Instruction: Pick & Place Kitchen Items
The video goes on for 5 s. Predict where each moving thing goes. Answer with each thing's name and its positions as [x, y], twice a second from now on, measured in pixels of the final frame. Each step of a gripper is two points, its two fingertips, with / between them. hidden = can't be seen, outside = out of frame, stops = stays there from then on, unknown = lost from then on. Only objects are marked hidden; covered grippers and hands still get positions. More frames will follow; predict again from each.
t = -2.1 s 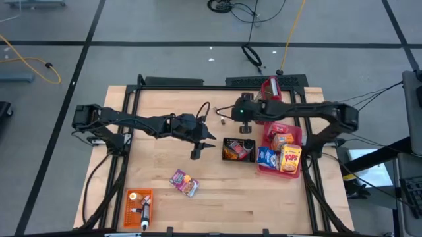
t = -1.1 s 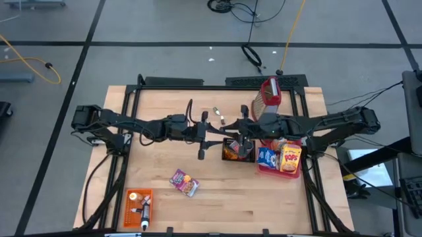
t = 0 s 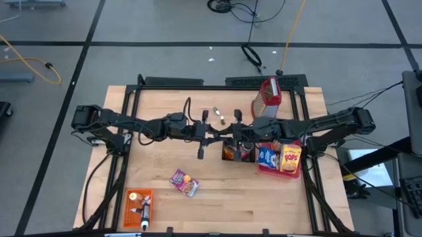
small white dropper bottle: [216, 134] [216, 136] [217, 144] hidden hidden [177, 204] hidden hidden hidden hidden hidden
robot's left gripper: [226, 137]/[225, 140] [225, 138]/[225, 140] [213, 149]/[213, 151] [174, 172]/[174, 175] [149, 196]/[150, 200] [144, 202]/[144, 202] [167, 203]/[167, 204] [177, 202]/[176, 203] [186, 196]/[182, 203] [191, 197]/[185, 205] [192, 192]/[187, 200]
robot's right gripper: [215, 136]/[215, 134] [215, 137]/[215, 132] [222, 135]/[222, 128] [224, 138]/[224, 131] stops

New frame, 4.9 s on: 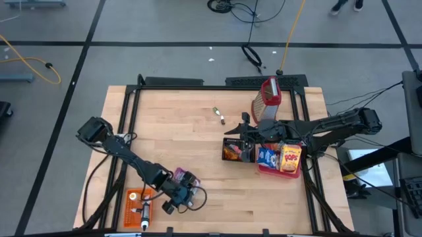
purple snack packet: [186, 180] [186, 174] stops
robot's left gripper: [192, 194]/[186, 202] [194, 188]/[190, 197] [192, 196]/[186, 204] [191, 199]/[185, 207] [188, 202]/[188, 204] [175, 197]/[174, 199] [152, 197]/[153, 199] [134, 193]/[136, 196] [136, 191]/[137, 194] [137, 190]/[140, 196] [151, 179]/[153, 187]

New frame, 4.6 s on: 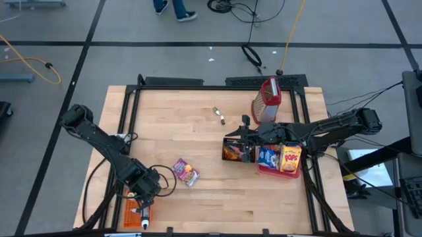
small green bottle: [216, 111] [216, 111] [216, 111] [216, 111] [216, 111] [216, 111] hidden hidden hidden [209, 113] [204, 128]
robot's left gripper: [137, 190]/[141, 197] [156, 172]/[158, 180] [182, 148]/[184, 156] [192, 140]/[194, 148] [193, 138]/[195, 147] [194, 136]/[197, 144] [194, 136]/[197, 144] [194, 136]/[196, 144] [194, 136]/[196, 144] [195, 136]/[197, 144] [201, 136]/[204, 144]
robot's right gripper: [225, 142]/[225, 135] [225, 130]/[227, 124] [226, 113]/[228, 108] [221, 108]/[224, 104] [218, 111]/[221, 107] [216, 108]/[219, 105] [215, 112]/[218, 109] [215, 112]/[218, 109] [217, 110]/[218, 109] [214, 112]/[214, 111] [207, 129]/[207, 128]

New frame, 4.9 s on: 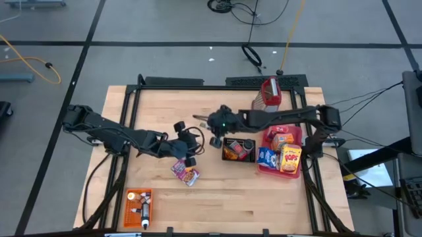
small green bottle: [204, 126] [205, 135] [205, 140] [206, 142] [206, 144] hidden hidden hidden hidden hidden hidden
robot's left gripper: [200, 136]/[202, 144] [202, 135]/[205, 144] [204, 136]/[207, 144] [208, 139]/[210, 147] [209, 144]/[209, 146] [203, 149]/[203, 151] [179, 175]/[179, 177] [153, 201]/[153, 202] [139, 203]/[140, 204] [140, 201]/[142, 205] [142, 198]/[145, 204]
robot's right gripper: [207, 126]/[208, 125] [211, 134]/[211, 133] [211, 142]/[212, 140] [211, 142]/[211, 141] [211, 143]/[211, 141] [212, 142]/[212, 139] [214, 140]/[214, 137] stops

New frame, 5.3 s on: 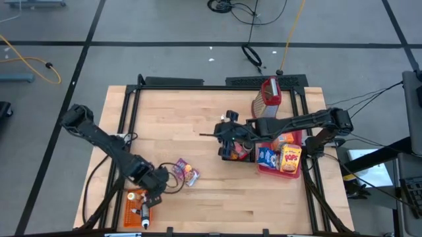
small dark bottle with white cap: [222, 120] hidden hidden hidden hidden [222, 120] [221, 121] [215, 126] [209, 138] [206, 153] [206, 154]
robot's left gripper: [154, 188]/[156, 195] [175, 162]/[177, 169] [188, 156]/[189, 163] [191, 155]/[192, 163] [192, 156]/[192, 163] [192, 156]/[192, 163] [192, 156]/[193, 163] [195, 153]/[196, 161] [200, 150]/[201, 158] [202, 147]/[203, 155] [205, 152]/[205, 159]
robot's right gripper: [214, 133]/[214, 130] [222, 112]/[224, 109] [219, 112]/[224, 109] [222, 119]/[226, 115] [222, 119]/[226, 116] [225, 122]/[227, 120] [223, 123]/[225, 121] [217, 128]/[218, 126] [210, 141]/[211, 139] [209, 154]/[209, 151] [208, 154]/[208, 152]

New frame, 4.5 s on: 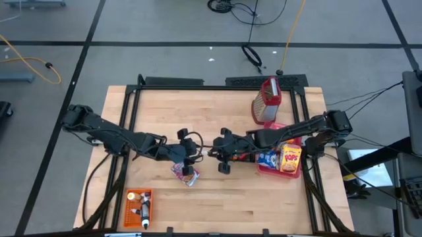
small dark bottle with white cap: [206, 153] [206, 154] [205, 155] [204, 156] [185, 177] [167, 194] hidden hidden hidden hidden [141, 201]
robot's left gripper: [202, 147]/[203, 155] [205, 152]/[205, 159] [205, 155]/[205, 156] [202, 156]/[202, 157] [185, 174]/[185, 175] [156, 197]/[156, 199] [145, 204]/[146, 206] [145, 205]/[146, 206] [139, 199]/[140, 201] [142, 196]/[144, 201] [160, 184]/[161, 190]
robot's right gripper: [209, 154]/[209, 151] [208, 154]/[208, 152] [208, 154]/[208, 152] [207, 155]/[207, 150] [208, 155]/[208, 150] [209, 155]/[209, 150] [209, 155]/[209, 150] [209, 155]/[209, 150] [209, 155]/[209, 150] [209, 160]/[209, 154] [203, 172]/[202, 165]

